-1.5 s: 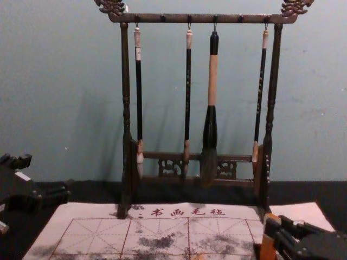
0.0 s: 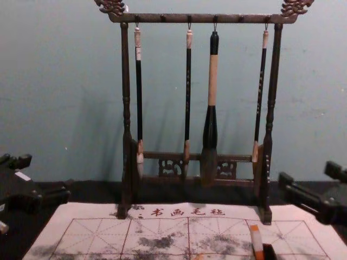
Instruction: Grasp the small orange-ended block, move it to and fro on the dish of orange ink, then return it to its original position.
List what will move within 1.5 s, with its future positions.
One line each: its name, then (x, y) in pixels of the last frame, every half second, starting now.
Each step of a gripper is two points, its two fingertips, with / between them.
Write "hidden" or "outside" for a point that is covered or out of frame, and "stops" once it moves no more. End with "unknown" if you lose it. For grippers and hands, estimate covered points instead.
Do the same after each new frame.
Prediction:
robot's right gripper: (282, 176)/(327, 165) (302, 222)/(346, 203) (301, 220)/(346, 201) (301, 219)/(345, 201)

